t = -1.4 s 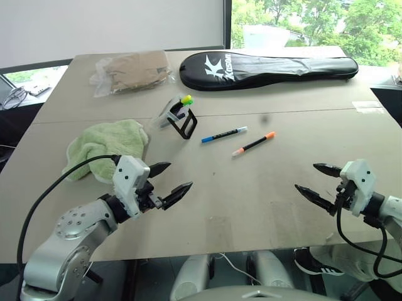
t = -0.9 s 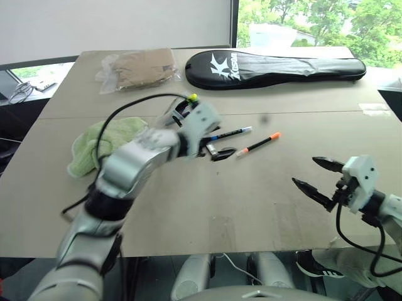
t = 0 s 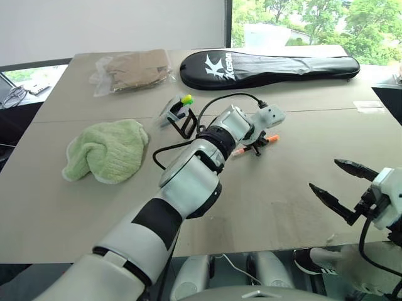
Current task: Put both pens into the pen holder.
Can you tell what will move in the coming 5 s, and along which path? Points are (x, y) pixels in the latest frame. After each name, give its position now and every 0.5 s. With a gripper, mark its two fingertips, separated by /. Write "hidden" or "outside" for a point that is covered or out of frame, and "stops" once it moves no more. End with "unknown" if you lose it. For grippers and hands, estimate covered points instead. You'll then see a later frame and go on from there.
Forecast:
black pen with orange ends: (254, 144) (226, 127) (189, 103) (193, 79) (186, 95) hidden hidden hidden hidden hidden (173, 116)
black pen with blue ends: hidden hidden (224, 134) (224, 134) (224, 134) (224, 134) (224, 134) (230, 132) (214, 81) (202, 92) (173, 108)
left gripper: (251, 140)/(255, 147) (227, 122)/(230, 126) (196, 94)/(199, 98) (202, 69)/(205, 74) (194, 84)/(197, 88) (218, 87)/(232, 104) (223, 116)/(236, 133) (230, 126)/(235, 132) (218, 73)/(222, 78) (209, 83)/(212, 88) (178, 72)/(200, 97)
right gripper: (334, 161)/(309, 183) (317, 141)/(293, 167) (298, 119)/(277, 147) (296, 120)/(275, 149) (296, 122)/(275, 149) (297, 125)/(276, 152) (304, 137)/(283, 164) (313, 155)/(293, 180) (299, 140)/(281, 168) (295, 126)/(278, 157) (295, 126)/(278, 156)

